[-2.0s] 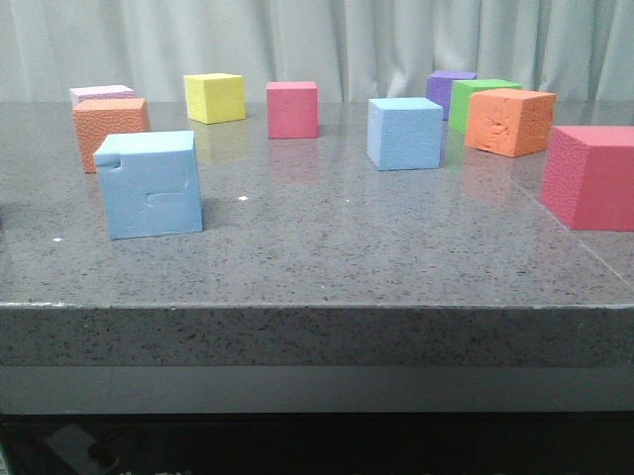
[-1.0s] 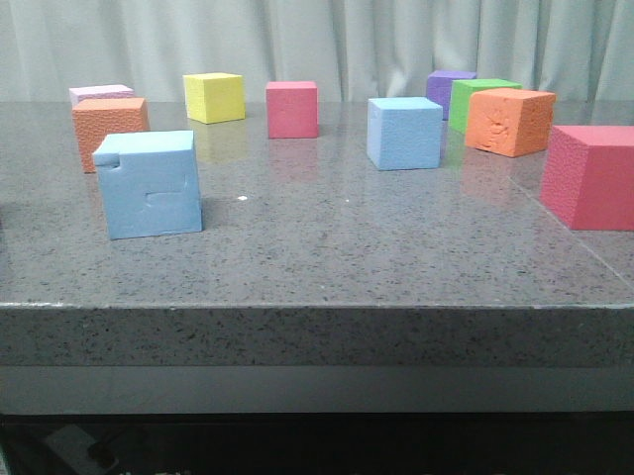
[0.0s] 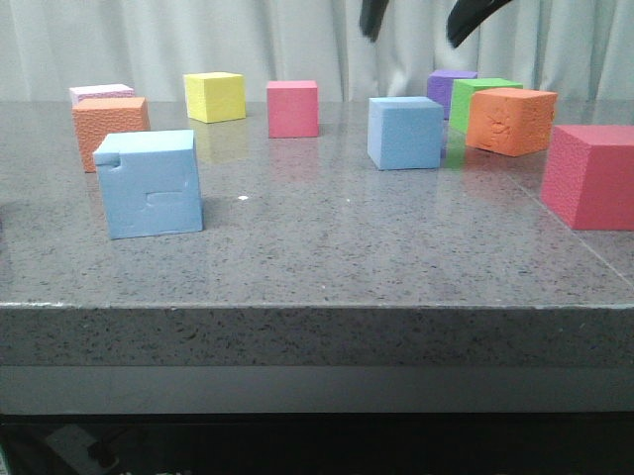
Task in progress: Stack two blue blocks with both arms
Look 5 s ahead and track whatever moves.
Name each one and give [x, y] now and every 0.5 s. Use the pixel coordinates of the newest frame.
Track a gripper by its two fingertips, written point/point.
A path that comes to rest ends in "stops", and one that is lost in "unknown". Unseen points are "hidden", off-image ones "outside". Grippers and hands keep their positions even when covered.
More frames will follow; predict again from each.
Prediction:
light blue foam block: [404, 134] [403, 133] [402, 132] [400, 120] [389, 57] [326, 78] [320, 112] [329, 145] [339, 177] [341, 179] [343, 180]
robot's right gripper: [372, 23]/[437, 38] [361, 95]/[422, 105] [368, 96]/[421, 105] [374, 83]/[420, 91] [368, 3]/[417, 19] [280, 7]/[335, 27] [306, 136]/[363, 146] [298, 139]/[355, 146] [273, 119]/[353, 132] outside/[368, 20] outside

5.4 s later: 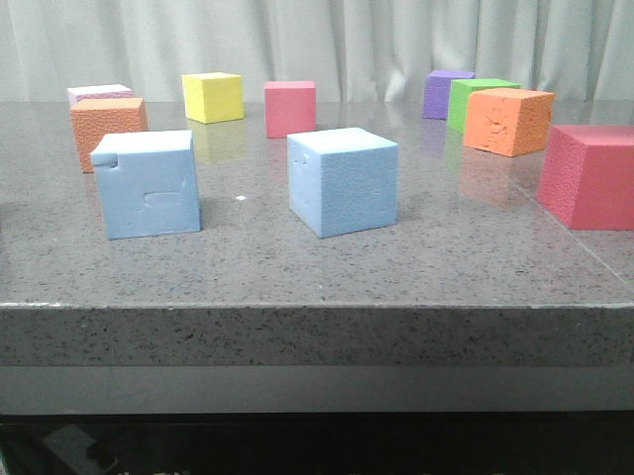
dented light blue foam block: [149, 184] [149, 184] [149, 184] [149, 184] [149, 184] [149, 184] [150, 170] [154, 137] [179, 109] [231, 89] [286, 75]
robot's left gripper: outside outside outside outside outside [77, 85]/[166, 65] [97, 154]/[187, 134] [120, 158]/[176, 145] [146, 33]/[195, 17] [209, 19]/outside [258, 41]/[310, 20]

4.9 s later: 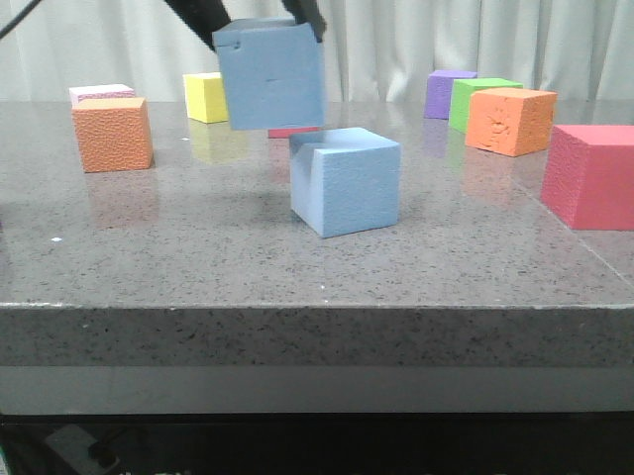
dented light blue foam block: [271, 73] [334, 81] [334, 76] [330, 79] [336, 91] [344, 89] [335, 91] [332, 93] stops
robot's left gripper: [240, 48]/[292, 28] [302, 55]/[354, 37] [304, 52]/[356, 35] [295, 55]/[366, 32] [294, 55]/[365, 32] [304, 54]/[376, 27] [297, 55]/[368, 31] [294, 55]/[365, 32] [290, 37]/[362, 13] [292, 23]/[343, 5] outside

